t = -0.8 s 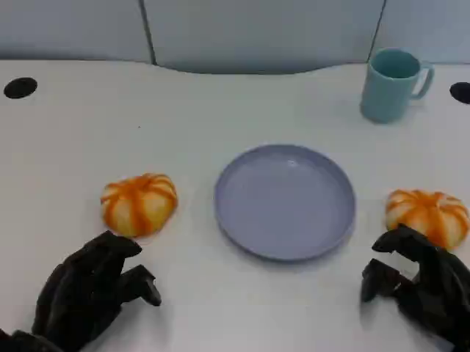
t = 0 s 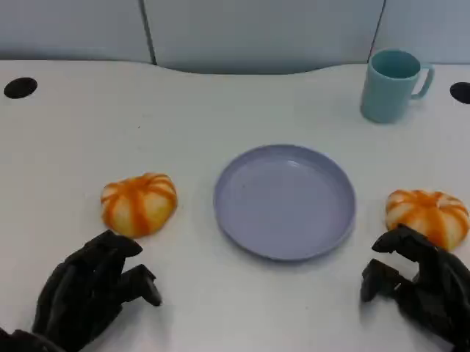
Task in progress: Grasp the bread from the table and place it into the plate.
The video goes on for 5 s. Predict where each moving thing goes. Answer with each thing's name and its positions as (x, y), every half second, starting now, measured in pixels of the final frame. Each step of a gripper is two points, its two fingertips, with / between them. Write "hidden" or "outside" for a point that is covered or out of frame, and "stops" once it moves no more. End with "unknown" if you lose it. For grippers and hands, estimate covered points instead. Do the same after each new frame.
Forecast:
orange striped bread roll: (139, 205) (139, 205) (139, 205) (139, 205) (139, 205) (139, 204) (138, 204) (137, 204) (137, 197) (140, 206) (153, 184)
left gripper: (159, 302)/(140, 249) (157, 293)/(145, 246) (153, 263)/(159, 191) (147, 261)/(160, 158) (131, 244)/(154, 142) (132, 238)/(154, 151) (136, 237)/(156, 165) (140, 240)/(158, 173) (137, 230)/(153, 165) (138, 230)/(152, 185) (146, 208)/(167, 164)
right gripper: (363, 299)/(375, 247) (363, 298)/(374, 247) (358, 297)/(370, 245) (356, 299)/(366, 247) (354, 302)/(364, 250) (355, 304)/(365, 252) (356, 306)/(366, 254) (357, 307)/(368, 255) (358, 307)/(369, 254) stops

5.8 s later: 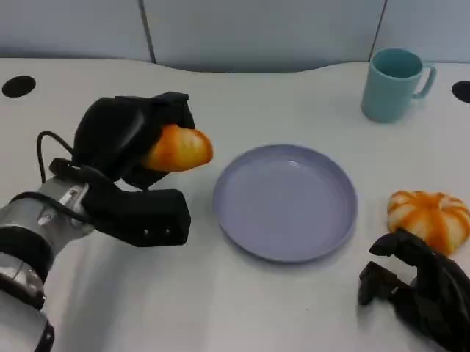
orange striped bread roll: (173, 147) (229, 152) (262, 173) (268, 198) (289, 191) stops
left gripper: (158, 175)/(190, 130) (211, 176)/(251, 137) (244, 195)/(285, 158) (247, 212)/(296, 169) (257, 214)/(303, 144) (259, 199)/(292, 111) (216, 221)/(242, 125) (170, 252)/(204, 224) (179, 300)/(168, 253) (167, 324)/(142, 275) (164, 318)/(141, 274)
right gripper: (363, 303)/(372, 251) (371, 307)/(385, 259) (372, 309)/(387, 261) (371, 311)/(386, 263) (370, 312)/(384, 263) (369, 313)/(383, 263) (369, 314)/(383, 264) (366, 316)/(380, 265) (368, 315)/(380, 265) (371, 312)/(382, 262) (373, 314)/(384, 265)

